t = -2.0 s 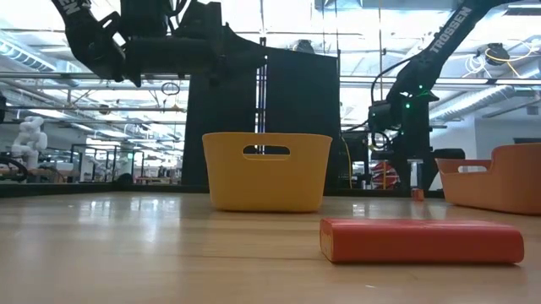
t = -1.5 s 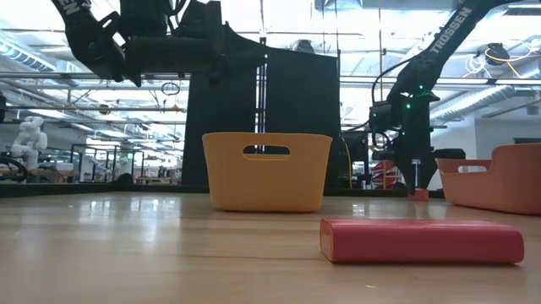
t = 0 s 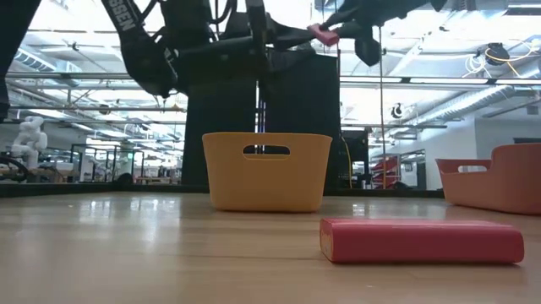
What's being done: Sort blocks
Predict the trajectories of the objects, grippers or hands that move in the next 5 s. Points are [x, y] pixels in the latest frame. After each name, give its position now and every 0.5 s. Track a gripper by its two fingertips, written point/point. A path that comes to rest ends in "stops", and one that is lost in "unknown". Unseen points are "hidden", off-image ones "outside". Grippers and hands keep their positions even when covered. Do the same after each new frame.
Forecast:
red rectangular block: [324, 35] [310, 35] [299, 33] [300, 30] [308, 30] [382, 52] [478, 92] [480, 120] [481, 138] hidden hidden
robot's left gripper: [315, 52]/[316, 36] [316, 44]/[317, 28] [316, 41]/[316, 25] [317, 33]/[317, 30] [318, 37]/[318, 34] [396, 63]/[398, 60] [500, 104]/[504, 101] [496, 109]/[500, 106] [489, 119]/[515, 108] [487, 106]/[515, 96] [419, 145]/[430, 145]
robot's right gripper: [320, 32]/[321, 36] [313, 23]/[314, 27] [295, 28]/[296, 32] [296, 25]/[298, 31] [309, 14]/[311, 30] [352, 0]/[354, 16] outside/[381, 4] outside/[380, 9] outside/[377, 12] outside/[379, 10] [386, 4]/[387, 19]

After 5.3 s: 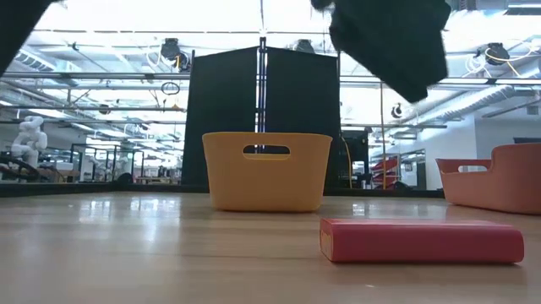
red rectangular block: [422, 241] [422, 241] [430, 231] [469, 182] [511, 73] [467, 127] [476, 144] [480, 162] hidden hidden hidden
robot's left gripper: [421, 105]/[439, 94] [412, 173]/[474, 185] [403, 252]/[466, 291] [463, 189]/[482, 196] [511, 78]/[525, 77] [465, 125]/[474, 121] [479, 134]/[487, 128] [476, 153]/[490, 144] [473, 140]/[496, 121] [470, 89]/[497, 72] [412, 2]/outside
robot's right gripper: outside/[393, 14] outside/[411, 12] [436, 12]/[429, 32] [442, 1]/[434, 22] outside/[439, 10] outside outside outside outside outside outside

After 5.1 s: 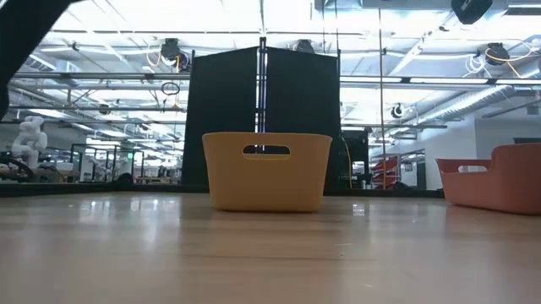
robot's left gripper: outside outside [180, 13]/outside [131, 22]/outside [141, 41]/[127, 19] [141, 60]/[126, 40] [141, 69]/[126, 51] stops
robot's right gripper: outside outside outside/[413, 7] [422, 33]/[410, 49] [439, 56]/[426, 71] [422, 80]/[415, 91] [421, 86]/[414, 96] stops

